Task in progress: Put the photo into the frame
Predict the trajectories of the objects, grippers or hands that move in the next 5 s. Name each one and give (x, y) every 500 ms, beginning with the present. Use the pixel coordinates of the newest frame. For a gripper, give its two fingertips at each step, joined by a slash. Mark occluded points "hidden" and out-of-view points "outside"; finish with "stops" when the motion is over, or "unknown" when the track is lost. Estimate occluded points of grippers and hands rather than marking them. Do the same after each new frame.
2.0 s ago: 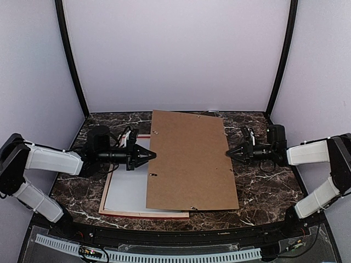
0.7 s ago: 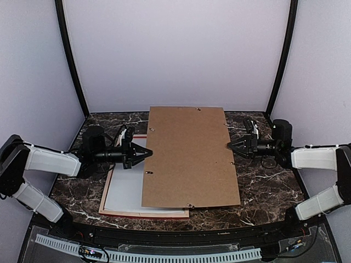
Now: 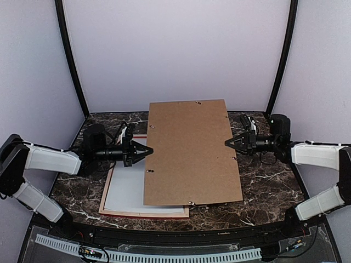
brown backing board: (190, 147) (186, 150) (182, 153) (176, 161) (169, 169) (167, 166) (168, 168) (167, 168) (166, 167) stops
wooden picture frame with red edge: (148, 170) (148, 170) (148, 170) (148, 170) (148, 170) (149, 171) (158, 171) (163, 172) stops
white photo sheet: (148, 170) (148, 170) (148, 170) (148, 170) (148, 170) (149, 171) (158, 171) (163, 172) stops
robot's left gripper: (152, 152)/(152, 152) (150, 159)/(152, 154) (134, 153)/(139, 143) (108, 149)/(118, 140) (104, 168)/(116, 160) (110, 173)/(121, 165) (121, 177)/(131, 169) stops
robot's right gripper: (225, 144)/(225, 145) (221, 143)/(221, 144) (219, 143)/(219, 143) (212, 151)/(212, 152) (200, 161)/(201, 162) (199, 159)/(199, 160) (198, 162)/(199, 162) (197, 160)/(197, 160) (195, 159)/(195, 159) stops

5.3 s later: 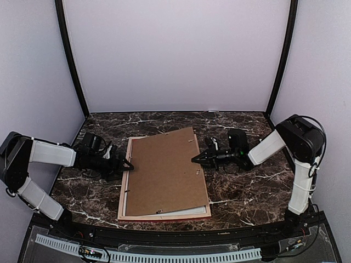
robot's right gripper: (192, 161)/(193, 161) (192, 161)/(192, 162) (190, 160)/(191, 162) (188, 163)/(191, 166) (181, 161)/(191, 166) (182, 161)/(196, 165) (185, 161)/(199, 165) (186, 160)/(201, 163) (186, 158)/(201, 159) stops

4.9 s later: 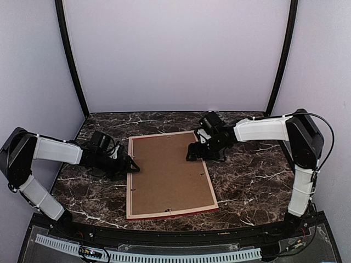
brown backing board: (167, 170) (167, 170) (167, 170) (167, 170) (167, 170) (167, 170) (167, 170) (165, 168) (162, 166) (162, 163) (163, 161)
white photo sheet: hidden hidden hidden hidden hidden hidden hidden hidden (162, 170) (164, 171) (171, 173)
robot's right gripper: (187, 159)/(203, 159) (186, 161)/(201, 161) (186, 161)/(200, 161) (185, 163)/(200, 162) (184, 164)/(200, 162) (184, 164)/(200, 161) (190, 157)/(200, 161) (191, 154)/(197, 161) (191, 144)/(194, 150) (192, 143)/(193, 147) (189, 140)/(187, 142)

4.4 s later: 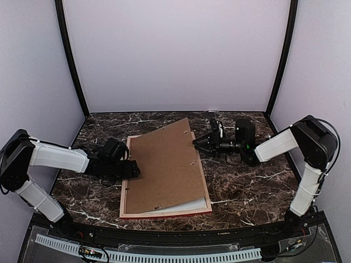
brown backing board: (162, 164) (163, 161) (162, 162) (167, 166) (168, 166) (169, 165) (170, 165) (170, 166) (169, 167) stops
wooden picture frame with red edge: (163, 170) (170, 172) stops
white photo sheet: (163, 170) (170, 172) stops
robot's left gripper: (125, 176)/(141, 173) (129, 174)/(144, 170) (138, 169)/(152, 164) (143, 173)/(157, 169) (141, 173)/(155, 169) (130, 161)/(144, 157) (122, 157)/(136, 152) (122, 159)/(136, 153) (123, 162)/(137, 156) (123, 165)/(137, 160) (124, 167)/(138, 163)
robot's right gripper: (192, 144)/(194, 148) (190, 137)/(189, 140) (184, 148)/(183, 152) (185, 159)/(187, 163) (194, 162)/(195, 163) (195, 160)/(196, 161) (194, 155)/(195, 156) (193, 161)/(193, 162) (191, 163)/(191, 164) stops

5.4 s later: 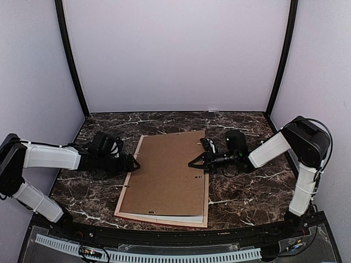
brown backing board: (167, 170) (166, 170) (166, 171) (166, 171) (165, 171) (166, 171) (167, 170) (171, 170) stops
robot's left gripper: (126, 171)/(139, 166) (127, 174)/(141, 169) (128, 175)/(141, 169) (128, 175)/(141, 169) (128, 174)/(141, 169) (128, 174)/(141, 169) (130, 175)/(143, 170) (130, 174)/(143, 169) (132, 176)/(145, 170) (131, 173)/(145, 166) (128, 168)/(141, 160)
robot's right gripper: (189, 165)/(190, 166) (189, 166)/(189, 167) (189, 166)/(189, 167) (189, 167)/(189, 168) (188, 167)/(188, 168) (188, 166)/(188, 167) (188, 167)/(188, 168) (194, 165)/(195, 166) (196, 164)/(196, 165) (199, 161)/(199, 162) (197, 161)/(197, 162)

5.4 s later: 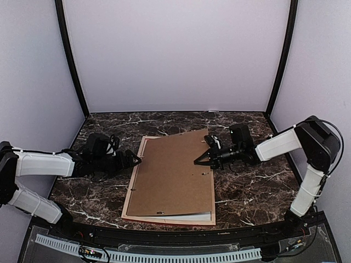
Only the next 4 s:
robot's left gripper: (127, 168)/(140, 160) (126, 170)/(140, 162) (127, 172)/(141, 164) (128, 173)/(142, 165) stops

